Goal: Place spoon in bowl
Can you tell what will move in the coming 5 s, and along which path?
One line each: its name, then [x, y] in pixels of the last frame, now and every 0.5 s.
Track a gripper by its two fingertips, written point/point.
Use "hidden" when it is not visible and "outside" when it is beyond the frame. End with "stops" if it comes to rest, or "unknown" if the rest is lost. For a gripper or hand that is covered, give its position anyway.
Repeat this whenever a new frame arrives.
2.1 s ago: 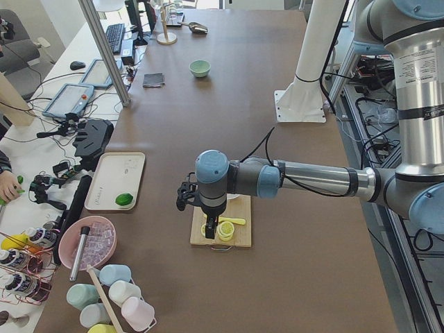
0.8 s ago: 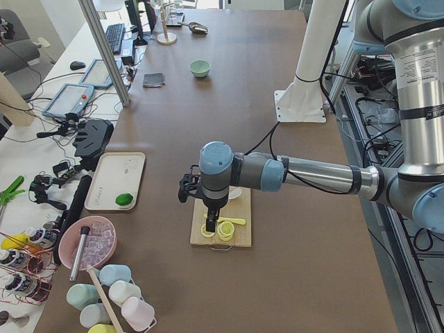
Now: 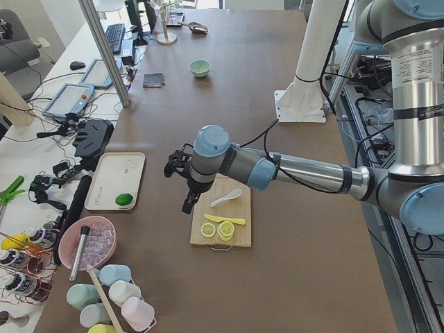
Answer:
green bowl: [200, 68] [200, 68] [200, 68] [200, 68] [200, 68] [199, 69] [198, 70] [199, 74] [207, 87] [216, 100] [215, 100]
robot's left gripper: [188, 210]/[199, 190] [171, 201]/[184, 181] [175, 196]/[189, 178] [177, 193]/[192, 176] [178, 193]/[193, 176] [179, 193]/[194, 176] [180, 193]/[195, 176] [181, 193]/[196, 177] [182, 194]/[196, 178] [182, 194]/[196, 177] [189, 190]/[198, 170]
robot's right gripper: [220, 2]/outside [214, 9]/[213, 5] [206, 37]/[208, 33] [201, 61]/[205, 57] [202, 66]/[206, 62] [201, 65]/[205, 62] [202, 66]/[205, 63] [202, 69]/[203, 68] [208, 81]/[208, 81] [219, 92]/[220, 92] [208, 77]/[214, 72]

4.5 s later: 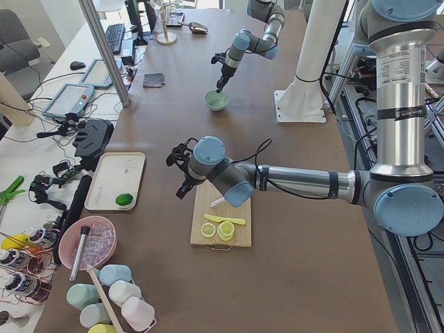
white spoon: [228, 197] [228, 197] [228, 197] [228, 197] [228, 197] [228, 197] [228, 198] [223, 185] [214, 156] [207, 130] [209, 116]
robot's left gripper: [182, 194]/[196, 177] [190, 190]/[198, 170] [212, 195]/[211, 176] [222, 208]/[218, 189] [222, 206]/[218, 190] [223, 207]/[218, 191] [222, 207]/[219, 194] [220, 200]/[219, 197] [209, 172]/[209, 169] [203, 128]/[202, 125] [206, 103]/[205, 101]
robot's right gripper: [219, 92]/[220, 92] [208, 76]/[213, 71] [204, 47]/[207, 41] [205, 28]/[206, 22] [209, 19]/[208, 13] [210, 18]/[209, 12] [210, 18]/[209, 12] [210, 18]/[209, 12] [210, 18]/[210, 12] [213, 17]/[213, 11] [214, 16]/[215, 10]

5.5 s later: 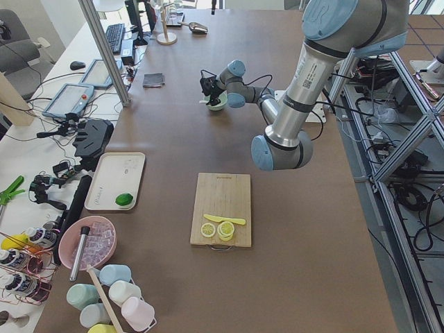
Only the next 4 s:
robot's left gripper: [207, 105]/[203, 94] [211, 109]/[207, 94] [202, 126]/[202, 112] [192, 172]/[197, 153] [197, 205]/[203, 183] [207, 221]/[212, 197] [219, 236]/[222, 211] [224, 240]/[225, 214] [225, 240]/[226, 214]
robot's right gripper: [214, 16]/[215, 10] [214, 16]/[215, 10] [216, 13]/[216, 6] [219, 4]/outside outside outside [233, 1]/outside stops

